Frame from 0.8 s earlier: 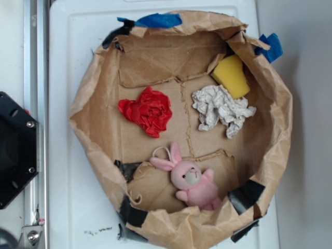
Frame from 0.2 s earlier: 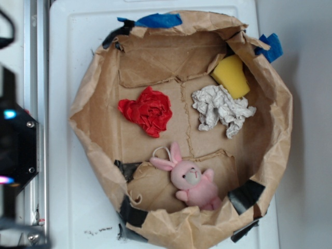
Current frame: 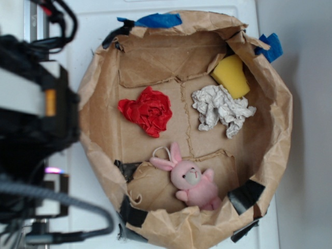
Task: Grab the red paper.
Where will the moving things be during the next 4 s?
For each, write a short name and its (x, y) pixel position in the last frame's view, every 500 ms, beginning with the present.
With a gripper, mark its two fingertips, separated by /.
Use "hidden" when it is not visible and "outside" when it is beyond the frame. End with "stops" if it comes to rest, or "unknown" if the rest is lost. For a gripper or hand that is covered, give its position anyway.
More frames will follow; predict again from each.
crumpled red paper: (147, 112) (147, 112) (147, 112) (147, 112) (147, 112) (147, 112) (145, 113) (146, 109) (152, 106)
robot's right gripper: (65, 103)/(62, 183) (147, 93)/(133, 158) (147, 92)/(133, 158) (160, 90)/(150, 146) (172, 91)/(160, 140) (159, 86)/(145, 131) (165, 84)/(152, 128) (162, 89)/(152, 124) (162, 90)/(154, 124)

